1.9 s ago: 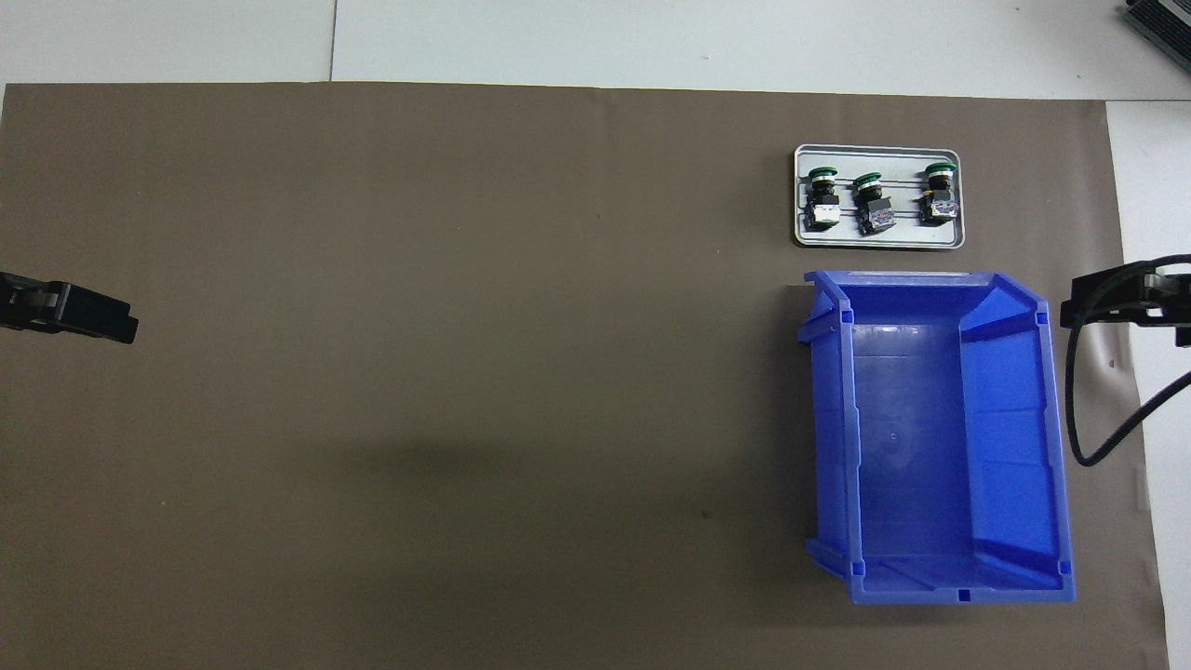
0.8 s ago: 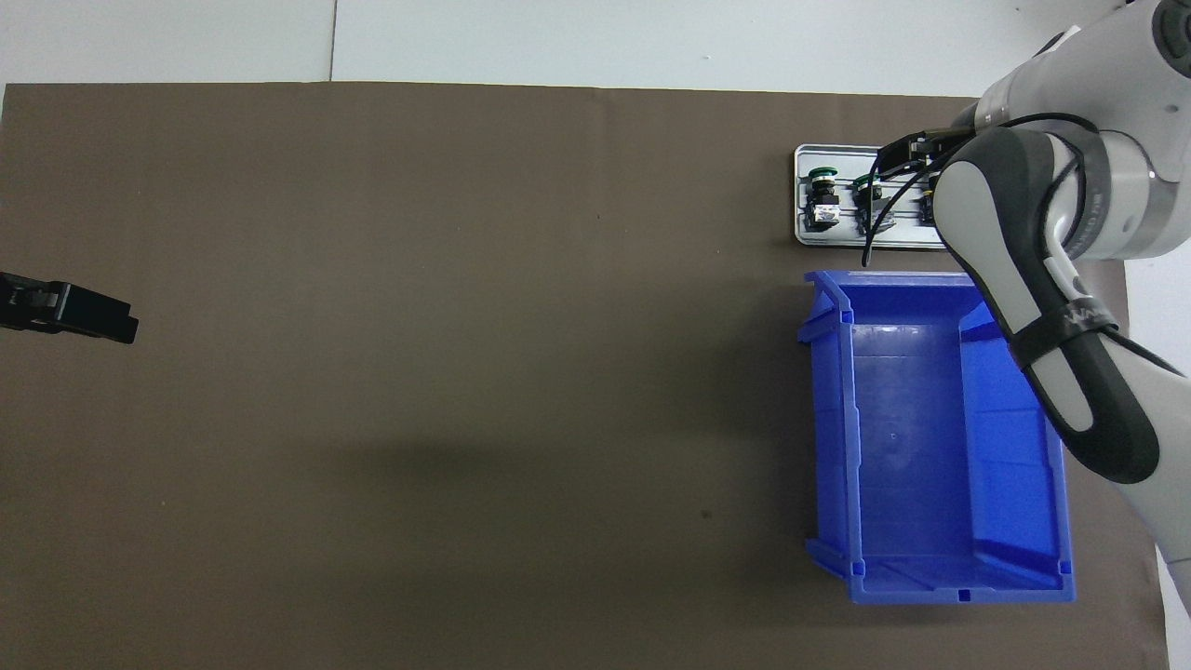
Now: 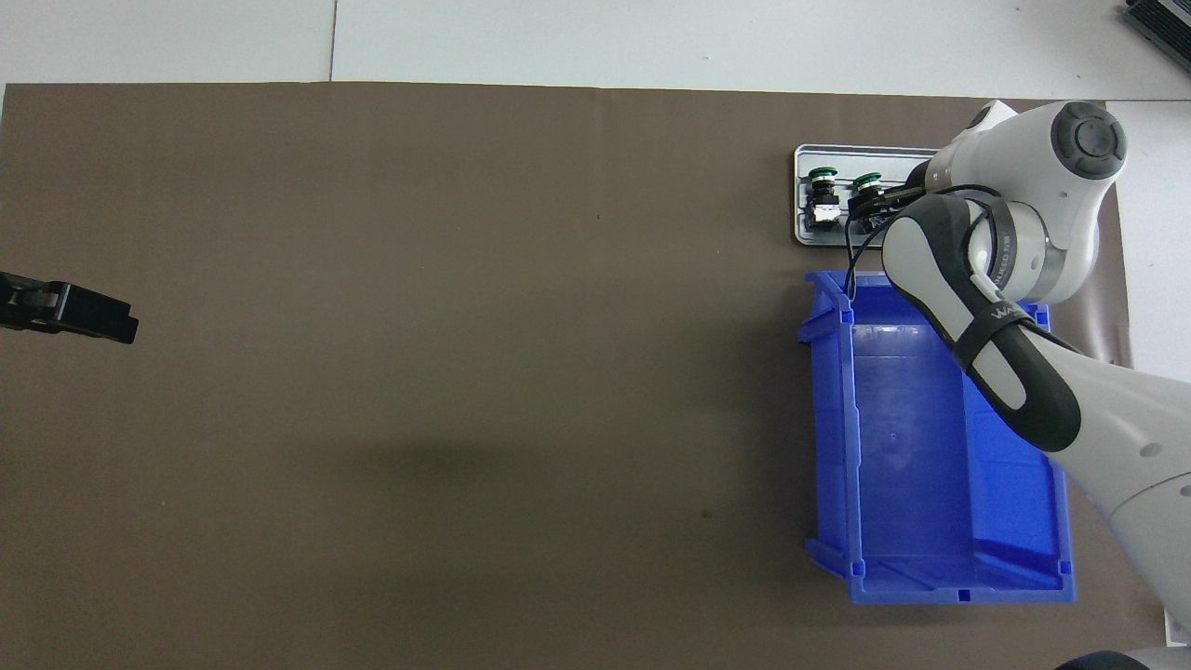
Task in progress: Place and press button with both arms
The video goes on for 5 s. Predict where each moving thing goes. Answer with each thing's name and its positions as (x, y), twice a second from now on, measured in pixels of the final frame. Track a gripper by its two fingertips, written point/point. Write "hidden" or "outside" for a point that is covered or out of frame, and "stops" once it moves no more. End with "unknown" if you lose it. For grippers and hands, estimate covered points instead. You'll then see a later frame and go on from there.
green push button: (871, 203) (884, 183) (896, 162) (904, 145) hidden (556, 305) (543, 316) (526, 331) (508, 345) stops
robot's left gripper: (122, 329)/(17, 318) (122, 329)/(17, 318) (122, 329)/(17, 318) (122, 329)/(17, 318) (122, 329)/(17, 318) (122, 329)/(17, 318) (122, 329)/(17, 318) (122, 329)/(17, 318) (124, 329)/(19, 318) (176, 298)/(75, 273) (274, 319)/(200, 262)
robot's right gripper: (912, 203)/(855, 212) (898, 214)/(864, 219) (904, 191)/(876, 189) (932, 161)/(902, 141) (754, 219)/(740, 183) (558, 318)/(554, 284) (503, 347)/(504, 317) (489, 365)/(491, 336) (486, 367)/(483, 322) (575, 289)/(557, 216) (782, 244)/(734, 179)

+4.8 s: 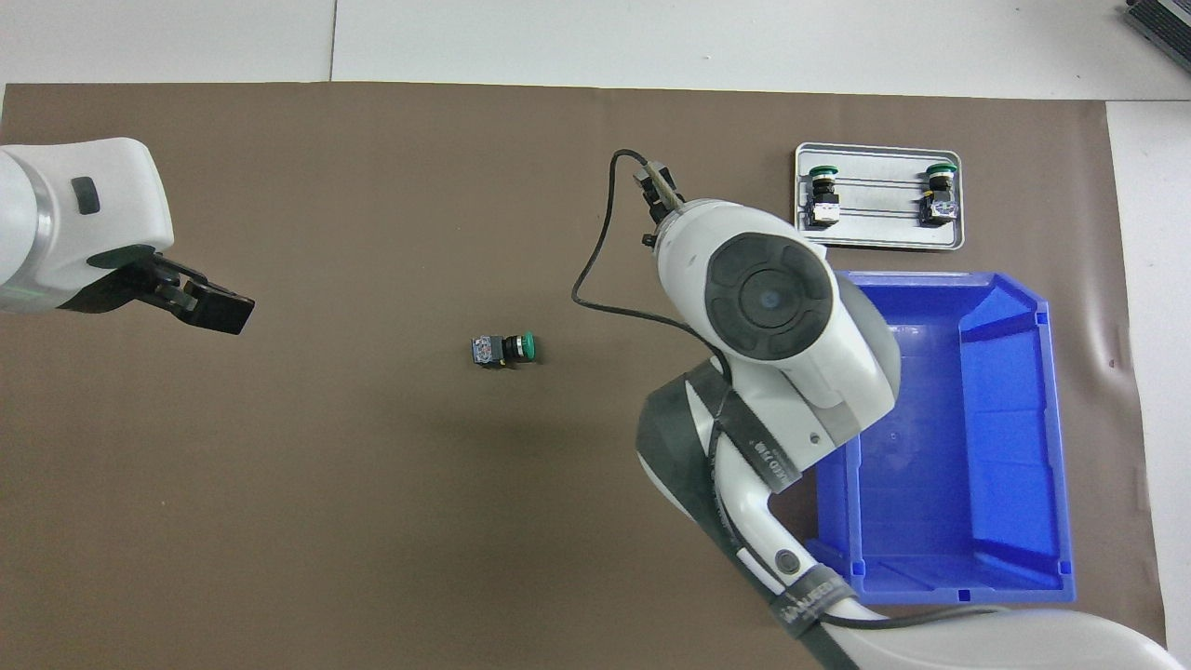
green push button: (504, 348) (504, 348) hidden hidden hidden hidden hidden hidden hidden hidden (380, 316)
robot's left gripper: (240, 306)/(152, 262) (358, 323)/(307, 255) (457, 350)/(430, 282) (524, 369)/(506, 308) (531, 372)/(514, 314) (534, 368)/(518, 311) (535, 359)/(522, 316) (533, 351)/(525, 324) (521, 330)/(512, 302) (449, 308)/(439, 280) (390, 321)/(382, 293)
robot's right gripper: (696, 265)/(658, 194) (942, 246)/(874, 190) (1142, 298)/(1042, 265) outside/(1089, 329) outside/(1123, 331) outside/(1100, 338) outside/(1093, 337) stops

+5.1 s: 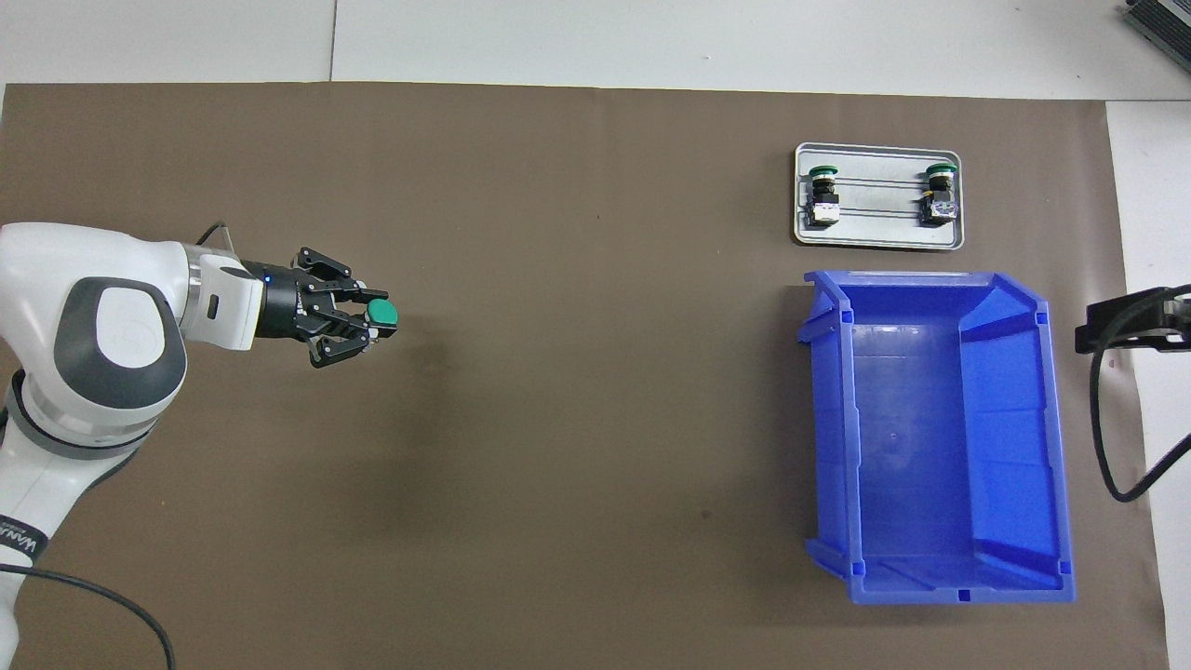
green push button: (380, 316) (402, 338) (430, 349) (437, 362) (443, 375) (447, 387) stops
robot's left gripper: (390, 326)/(382, 298) (413, 344)/(400, 317) (440, 353)/(425, 327) (452, 367)/(437, 341) (454, 380)/(440, 354) (456, 389)/(440, 360) (457, 412)/(427, 357) (436, 421)/(409, 364) (382, 418)/(363, 365) (349, 410)/(332, 358) (301, 399)/(281, 361)

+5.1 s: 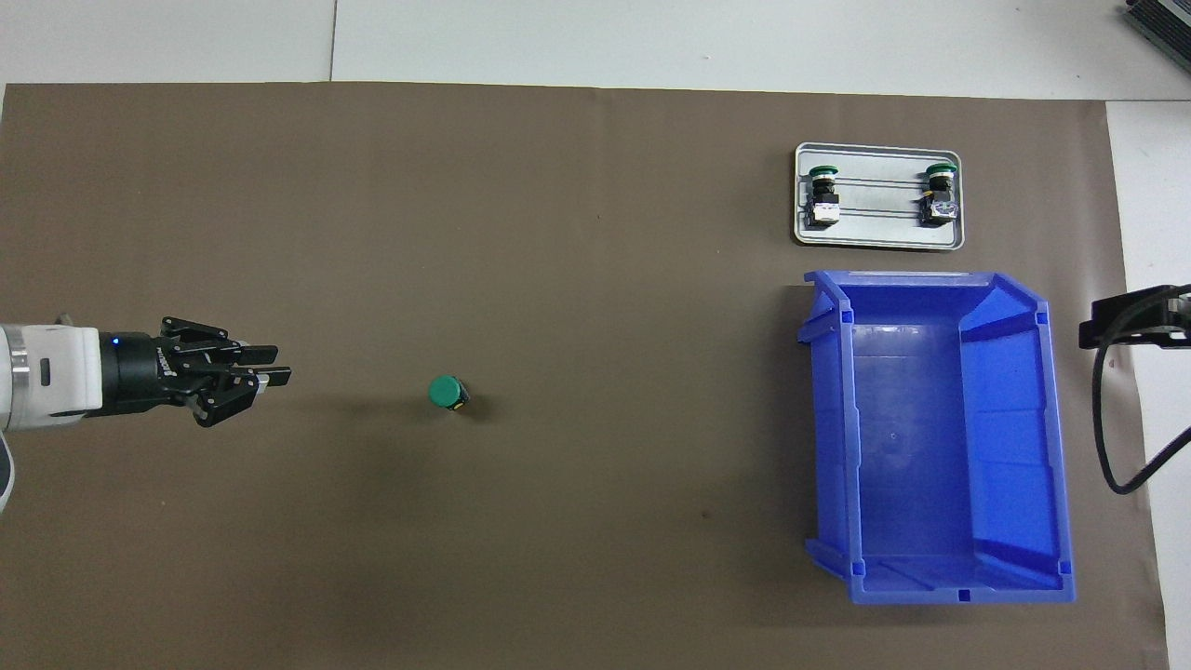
robot's left gripper: (285, 375)/(271, 352) (295, 336)/(294, 336) (394, 352)/(393, 352) (436, 376)/(436, 376) (443, 392)/(442, 392) (442, 392)/(442, 392) (425, 379)/(420, 377) (351, 362)/(294, 352) (257, 308)/(173, 304) (175, 275)/(75, 272) (144, 285)/(36, 282)
robot's right gripper: outside/(1089, 336) outside/(1086, 331) outside/(1082, 330) outside/(1081, 330) outside/(1081, 330) outside/(1081, 330) (1189, 343)/(1079, 330) (1097, 329)/(989, 324) (724, 327)/(634, 321) (529, 357)/(449, 362) (479, 371)/(403, 382)

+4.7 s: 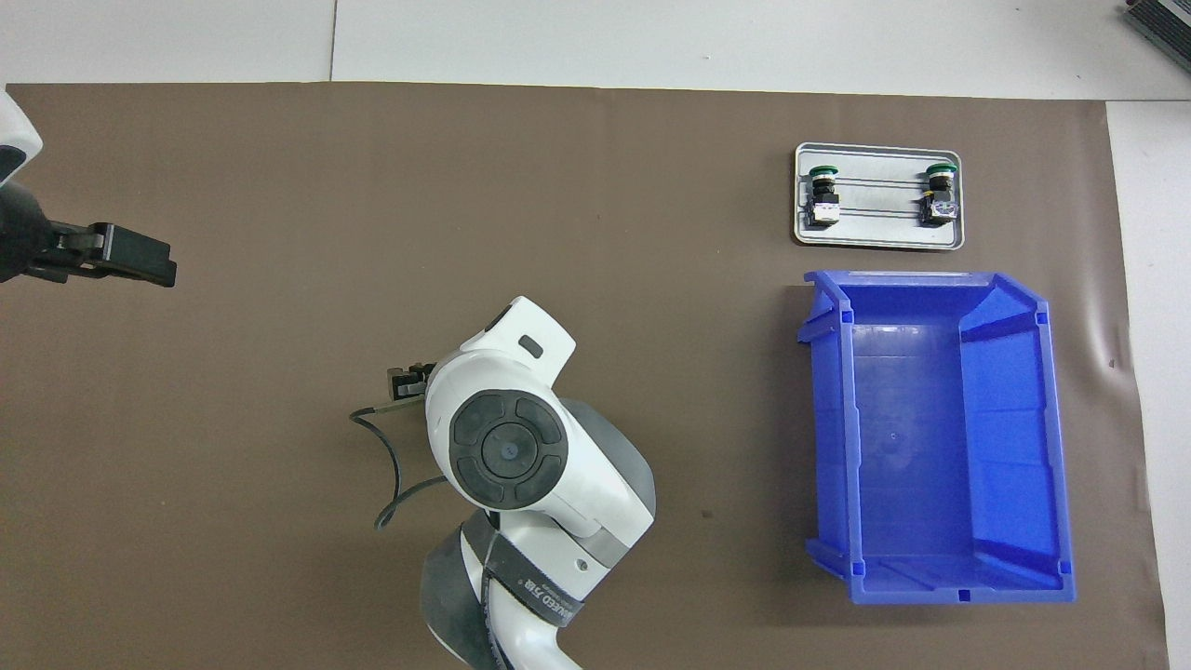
green push button: hidden hidden hidden hidden hidden hidden hidden (826, 240) (925, 293) (918, 340) (913, 354)
robot's left gripper: (163, 272)/(60, 270) (140, 308)/(32, 305) (142, 328)/(34, 325) (141, 324)/(33, 319) stops
robot's right gripper: (505, 364)/(425, 371) (481, 376)/(408, 391) (484, 382)/(423, 402) (474, 376)/(419, 397) (458, 386)/(426, 400) (461, 373)/(435, 384) (582, 275)/(551, 282) (846, 247)/(812, 256) (940, 294)/(911, 301) (923, 338)/(896, 343) (921, 354)/(895, 359)

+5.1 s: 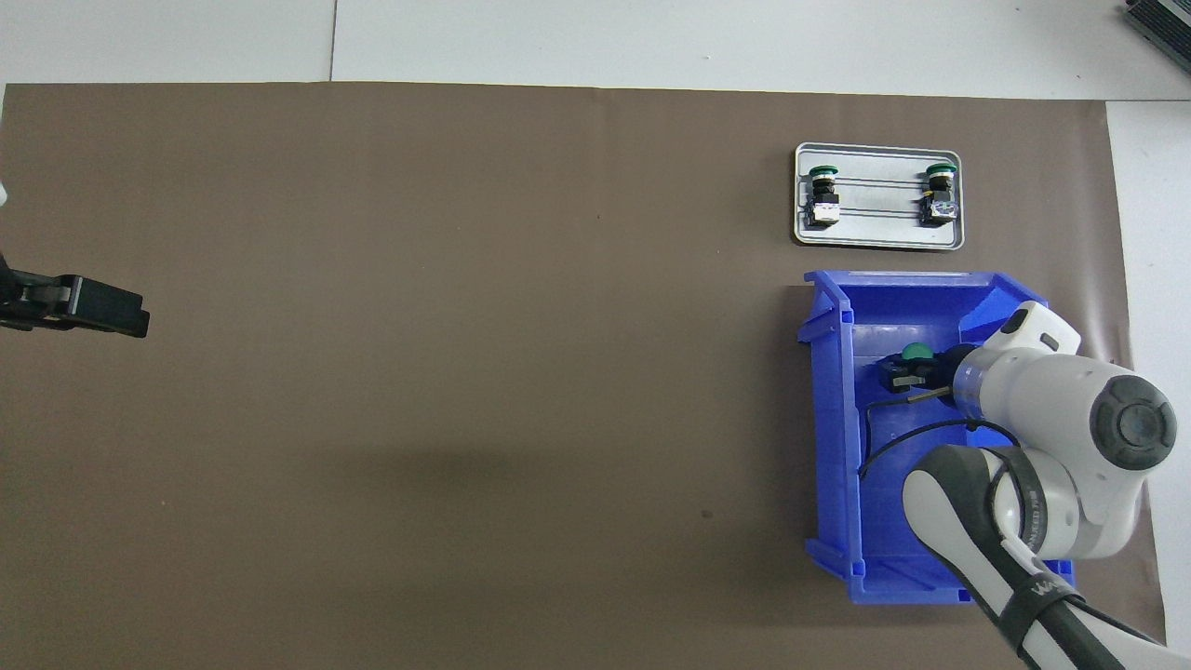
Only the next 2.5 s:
robot's right gripper: (919, 357)/(894, 361) (952, 345)/(886, 354) (1018, 292)/(935, 292) (1170, 292)/(1062, 288) (1180, 302)/(1071, 296) (1170, 308)/(1061, 304)

